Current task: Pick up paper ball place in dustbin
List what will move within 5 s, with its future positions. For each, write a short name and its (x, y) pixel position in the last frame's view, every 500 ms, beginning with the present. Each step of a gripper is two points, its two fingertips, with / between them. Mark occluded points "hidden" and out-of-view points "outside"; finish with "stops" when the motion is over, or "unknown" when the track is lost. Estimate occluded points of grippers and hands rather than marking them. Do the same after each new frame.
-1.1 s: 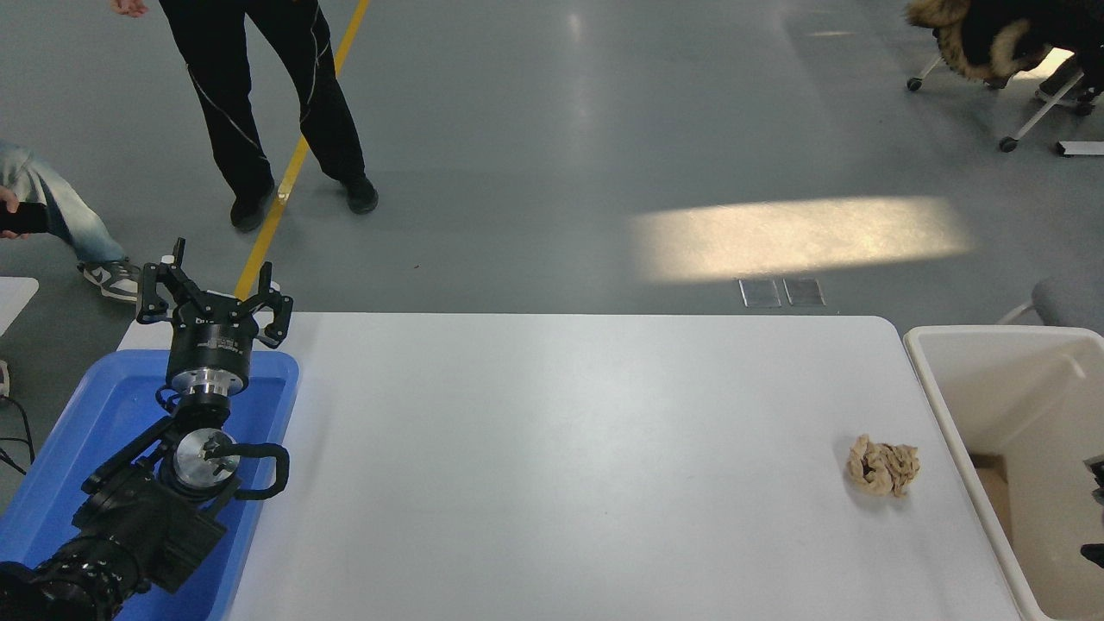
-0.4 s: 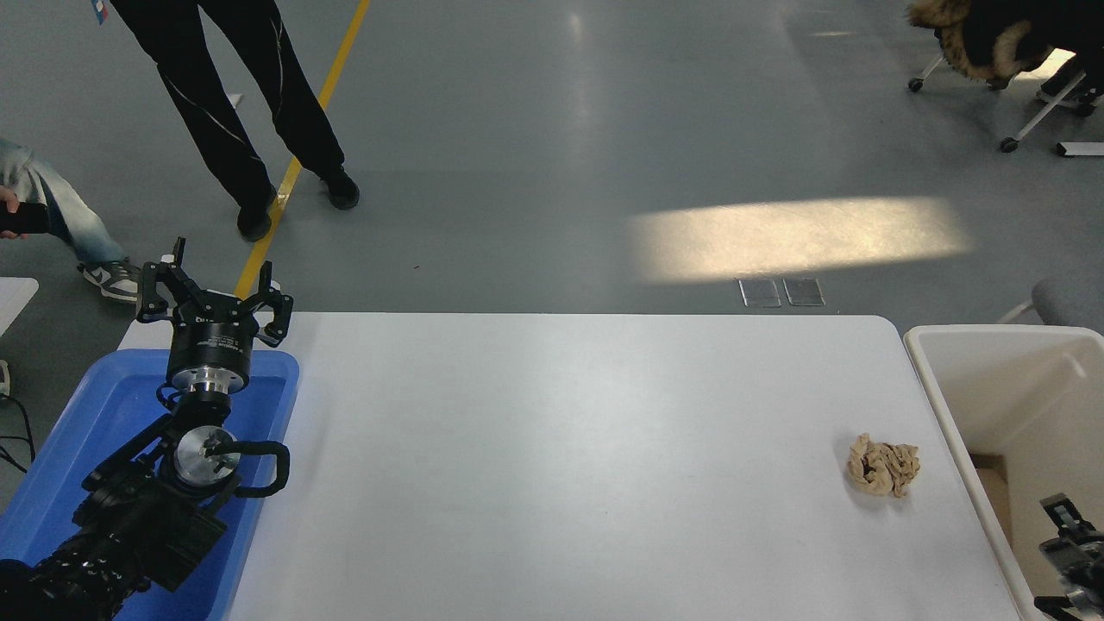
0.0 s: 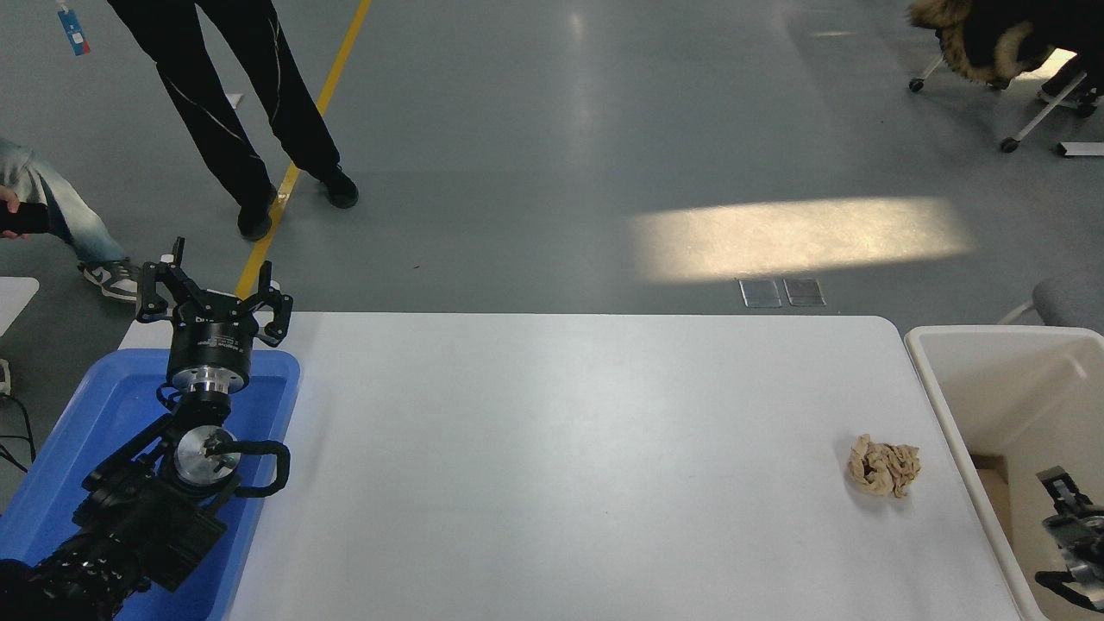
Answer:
robot's right gripper: (1067, 494)/outside (1060, 429)/outside (977, 332)/(1064, 376) (802, 235)/(896, 272) (680, 279)/(785, 306) (738, 320)/(830, 352) (799, 390)/(876, 422) (824, 440)/(894, 467) (859, 454)/(924, 477) (886, 473)/(886, 473) (893, 460)/(893, 460)

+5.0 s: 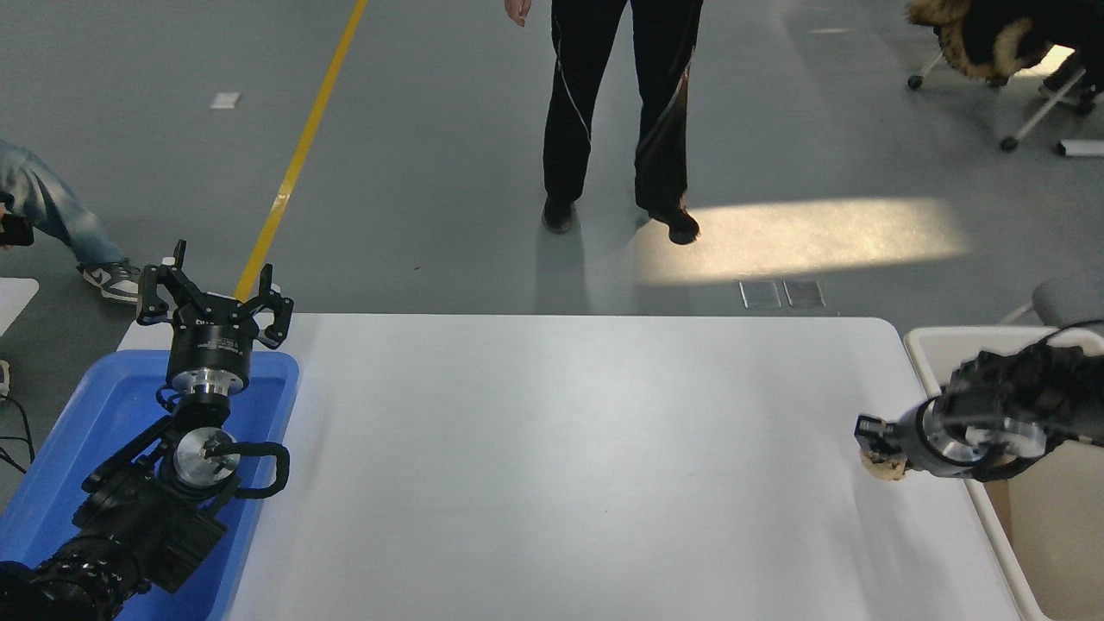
crumpled brown paper ball: (887, 452) (879, 368) (873, 310) (931, 340) (1040, 390) (1067, 441) (1078, 466) hidden hidden hidden hidden
robot's right gripper: (893, 460)/(893, 460) (884, 364)/(884, 364) (873, 316)/(873, 316) (942, 352)/(942, 352) (1036, 395)/(1036, 395) (1057, 446)/(1078, 463) (1054, 460)/outside (1068, 449)/outside (1043, 408)/(1098, 469) (1035, 358)/(1099, 415) (953, 318)/(1041, 363)

